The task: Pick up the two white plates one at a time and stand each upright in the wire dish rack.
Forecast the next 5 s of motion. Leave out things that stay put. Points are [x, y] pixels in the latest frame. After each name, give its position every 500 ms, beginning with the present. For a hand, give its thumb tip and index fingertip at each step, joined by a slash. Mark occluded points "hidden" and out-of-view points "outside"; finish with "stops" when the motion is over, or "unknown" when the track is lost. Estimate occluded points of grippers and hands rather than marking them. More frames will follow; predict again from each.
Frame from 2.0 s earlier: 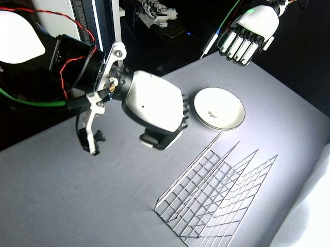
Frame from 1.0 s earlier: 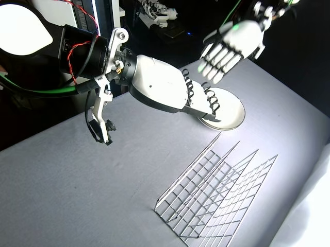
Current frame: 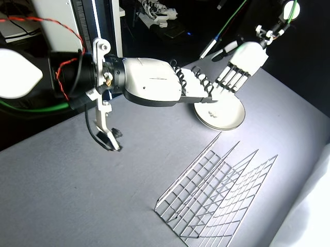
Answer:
left robot hand: [169, 93]/[215, 88] [175, 90]/[221, 82] [177, 95]/[224, 89] [180, 102]/[226, 96] [180, 109]/[227, 98] [177, 122]/[226, 103] [183, 126]/[226, 107] [191, 128]/[226, 110] [200, 124]/[222, 111] [204, 119]/[220, 106] [204, 118]/[220, 105]
right robot hand: [213, 60]/[209, 95] [213, 63]/[213, 94] [216, 66]/[218, 97] [216, 69]/[217, 98] [205, 77]/[210, 101] [203, 77]/[210, 101] [203, 77]/[210, 101] [203, 77]/[210, 101] [203, 77]/[211, 101] [205, 76]/[214, 101] [220, 72]/[228, 102]

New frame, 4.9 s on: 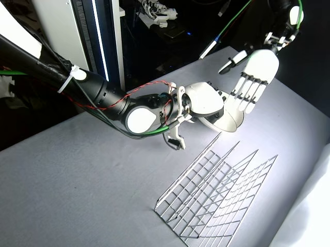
white plate: [215, 109] [217, 108] [219, 107] [223, 104] [242, 101] [249, 104] [241, 122] [229, 148] [218, 174] [209, 195] [203, 205]
left robot hand: [204, 119]/[220, 105] [207, 112]/[224, 102] [210, 106]/[228, 98] [215, 99]/[234, 93] [232, 93]/[253, 88] [240, 93]/[263, 89] [234, 110]/[259, 109] [222, 136]/[249, 138] [211, 162]/[239, 167] [201, 185]/[225, 187] [192, 192]/[227, 195]
right robot hand: [220, 73]/[227, 102] [224, 70]/[234, 100] [228, 67]/[241, 98] [233, 63]/[246, 97] [237, 61]/[248, 98] [235, 64]/[245, 99] [230, 69]/[240, 102] [226, 73]/[235, 105] [222, 78]/[229, 108] stops

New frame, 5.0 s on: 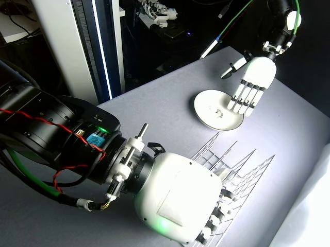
white plate: [219, 110] [219, 110] [219, 110] [220, 110] [226, 109] [228, 108] [229, 108] [228, 108] [226, 109] [225, 110] [226, 100]
left robot hand: [192, 192]/[227, 195] [187, 190]/[259, 193] [204, 142]/[292, 123] [190, 112]/[265, 87] [183, 119]/[238, 91] [188, 120]/[240, 98] [197, 122]/[241, 104] [205, 120]/[240, 105] [211, 116]/[236, 105] [217, 113]/[233, 105] [217, 101]/[235, 94]
right robot hand: [222, 78]/[229, 109] [223, 78]/[230, 109] [222, 78]/[229, 109] [220, 78]/[228, 109] [218, 78]/[229, 109] [218, 79]/[229, 109] [218, 79]/[228, 109] [222, 78]/[233, 109] [227, 78]/[241, 109] [233, 77]/[250, 110] [240, 74]/[257, 108]

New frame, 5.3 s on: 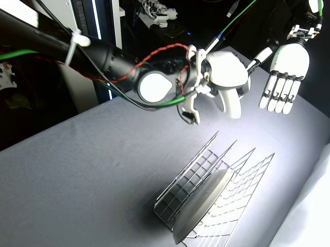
white plate: [203, 206] [203, 206] [203, 206] [203, 206] [203, 206] [203, 206] [199, 209] [196, 213] stops
white plate: [227, 94] [233, 85] [237, 92] [231, 105] [227, 122] [216, 144] [210, 154] [209, 158] stops
left robot hand: [217, 95]/[237, 87] [223, 83]/[243, 76] [229, 84]/[249, 80] [226, 94]/[246, 90] [221, 111]/[242, 108] [210, 133]/[232, 132] [202, 143]/[224, 143] [197, 146]/[230, 143] [197, 140]/[252, 129] [201, 128]/[280, 108] [190, 104]/[265, 82]
right robot hand: [244, 73]/[262, 108] [243, 72]/[261, 108] [243, 73]/[261, 108] [241, 74]/[259, 108] [240, 75]/[258, 108] [239, 75]/[257, 108] [239, 75]/[257, 108] [239, 75]/[257, 108] [238, 75]/[255, 107] [237, 74]/[253, 107] [230, 66]/[242, 100]

